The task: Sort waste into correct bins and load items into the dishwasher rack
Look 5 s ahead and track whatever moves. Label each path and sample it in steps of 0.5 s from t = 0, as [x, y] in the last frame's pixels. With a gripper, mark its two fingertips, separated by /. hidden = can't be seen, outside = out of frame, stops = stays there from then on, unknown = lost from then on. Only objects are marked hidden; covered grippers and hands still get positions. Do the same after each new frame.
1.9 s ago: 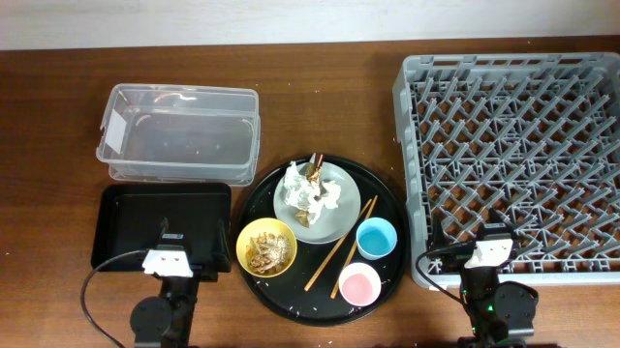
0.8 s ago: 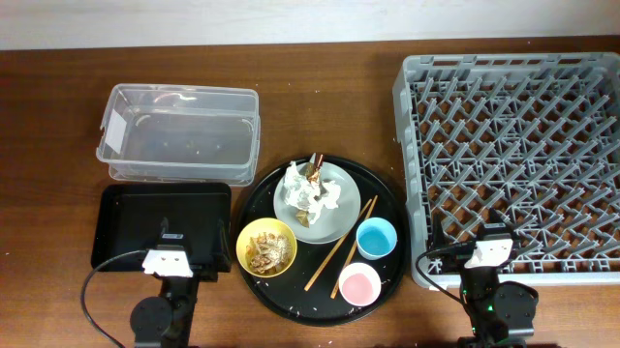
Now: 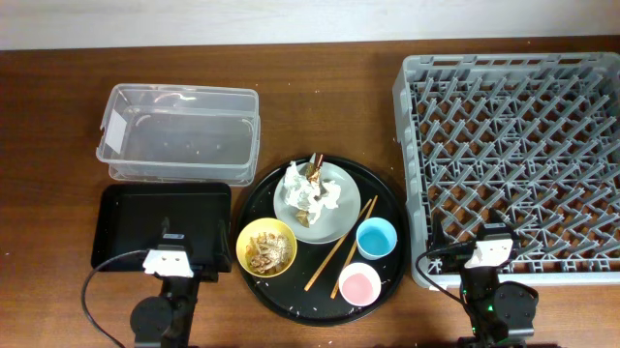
large crumpled white napkin: [301, 191] [301, 191] [301, 191] [301, 191] [301, 191] hidden hidden hidden [194, 148] [194, 148] hidden
gold foil wrapper: [310, 189] [310, 189] [310, 189] [310, 189] [310, 191] [312, 194] [313, 195] [313, 195] [313, 195] [283, 172] [236, 148]
small crumpled white napkin: [329, 195] [329, 195] [329, 195] [329, 195] [329, 195] [329, 195] [329, 195] [329, 195] [329, 195] [336, 206] [336, 208]
robot's left gripper: [170, 219]/[222, 221] [175, 230]/[226, 233] [175, 232]/[227, 230] [214, 182]/[260, 187] [293, 180]/[321, 191] [301, 189]/[301, 189] [209, 124]/[212, 124] [253, 144]/[279, 149] [306, 195]/[323, 202] [293, 177]/[293, 177] [195, 118]/[222, 116]
robot's right gripper: [436, 214]/[487, 210] [443, 218]/[493, 219] [440, 230]/[492, 235] [439, 223]/[490, 229] stops

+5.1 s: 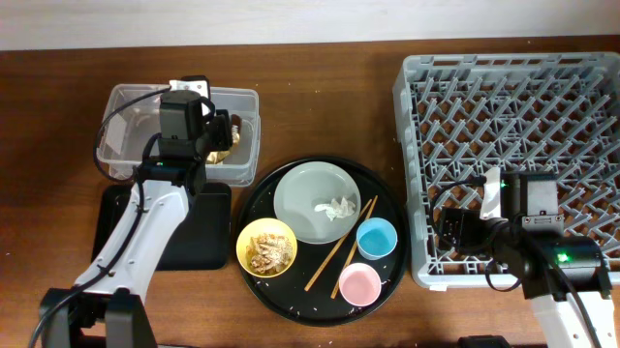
small crumpled white napkin: [336, 208] [336, 208] [336, 208] hidden hidden hidden [216, 135] stops
yellow bowl: [266, 247] [266, 247] [266, 247] [266, 247] [266, 247] [266, 247] [266, 247] [263, 246] [244, 239] [215, 229] [194, 222]
food scraps: [268, 252] [268, 252] [268, 252] [268, 252] [268, 252] [268, 252] [268, 252] [265, 252] [243, 245] [210, 235] [183, 231]
robot's left gripper: [193, 117]/[225, 115] [308, 172]/[339, 186] [324, 203]/[345, 214] [314, 188]/[314, 188] [194, 128]/[220, 126] [258, 194]/[286, 198] [288, 247]/[311, 250] [295, 254]/[295, 254] [270, 227]/[270, 227] [229, 207]/[229, 207] [202, 210]/[202, 210]

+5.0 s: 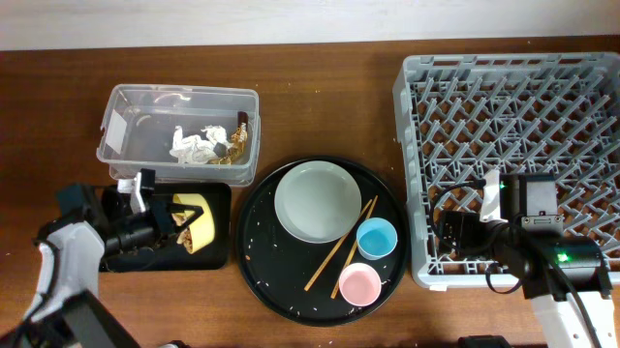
yellow bowl: [194, 222] [189, 213] [186, 206] [189, 209] [192, 212] [187, 214] [188, 217] [191, 218] hidden hidden [180, 235]
food scraps: [183, 231] [188, 235] [193, 239] [193, 239] [193, 239] [193, 239] [193, 239] [193, 239] [193, 239] [193, 239] [191, 245]
robot's left gripper: [202, 210]/[202, 210] [195, 195]/[195, 195] [179, 193]/[179, 193] [178, 192]/[178, 192] [180, 192]/[180, 192] [202, 216]/[206, 212] [204, 221]/[216, 219] [198, 228]/[216, 227] [201, 229]/[219, 227] [205, 234]/[224, 233] [211, 238]/[211, 238]

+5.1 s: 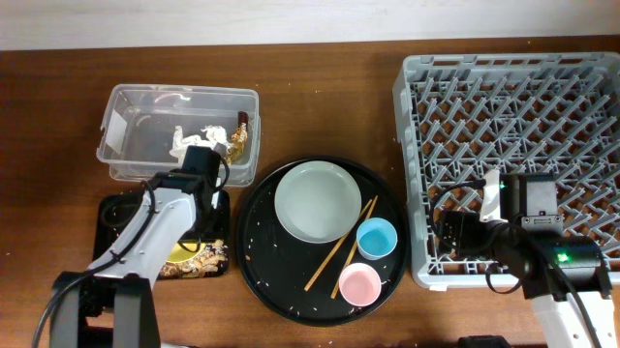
yellow bowl: [180, 235] [212, 222] [251, 230] [264, 232] stops
pink cup: [359, 284] [359, 284] [359, 284] [356, 287] [346, 291] [337, 278] [353, 183] [358, 180] [361, 180] [417, 170] [546, 174]
robot's left gripper: [210, 237]/[210, 237] [229, 219]/[229, 219] [287, 231]/[287, 231] [290, 219]/[303, 223] [324, 278]/[342, 290] [321, 280]/[321, 280] [341, 174]/[341, 174] [350, 181]/[350, 181] [350, 181]/[350, 181] [281, 177]/[297, 176] [210, 184]/[232, 181]
robot's right gripper: [439, 227]/[490, 233] [439, 227]/[490, 233] [439, 227]/[490, 233] [439, 229]/[490, 235] [440, 234]/[491, 240] [439, 225]/[491, 232] [377, 209]/[403, 193] [369, 201]/[374, 178] [363, 202]/[365, 186] [386, 204]/[404, 199] [576, 187]/[600, 207]

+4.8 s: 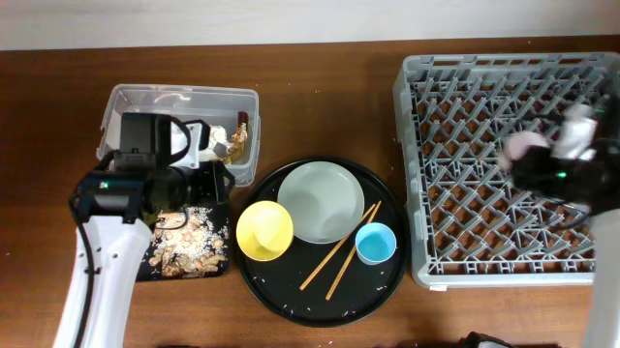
pink cup: [524, 152] [590, 218] [580, 221] [577, 221] [577, 221] [577, 221] [577, 220] [579, 221] [581, 223] stops
blue cup: [375, 243] [375, 243] [375, 243] [370, 241] [338, 173] [331, 156] [331, 155] [390, 165] [463, 179] [536, 193] [546, 197]
robot's left gripper: [213, 184]/[235, 181] [210, 184]/[232, 181] [240, 174]/[270, 176] [353, 229]/[367, 237] [335, 178]/[335, 178] [324, 156]/[324, 156] [325, 157]/[325, 157] [324, 158]/[326, 156] [226, 171]/[249, 166] [216, 174]/[241, 169] [209, 183]/[239, 176]
robot's right gripper: [514, 170]/[542, 181] [571, 204]/[599, 237] [498, 165]/[540, 193] [474, 170]/[520, 190] [464, 170]/[508, 184] [351, 194]/[365, 166] [336, 181]/[345, 154] [336, 175]/[340, 158] [478, 142]/[503, 147] [550, 180]/[582, 203] [460, 140]/[505, 155]

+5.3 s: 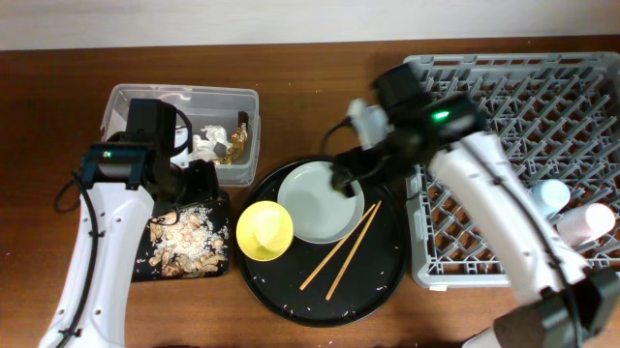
yellow bowl: [264, 231] [264, 231] [283, 227] [425, 148] [510, 101] hidden hidden hidden hidden hidden hidden
robot's left gripper: [184, 200]/[219, 191] [168, 206]/[209, 190] stops
robot's right gripper: [333, 186]/[375, 173] [287, 227]/[298, 224] [308, 219]/[308, 219] [539, 72]/[539, 72] [504, 112]/[504, 112] [487, 130]/[487, 130] [516, 110]/[516, 111] [492, 130]/[492, 130] [504, 118]/[504, 118] [503, 116]/[505, 116] [517, 88]/[541, 106]

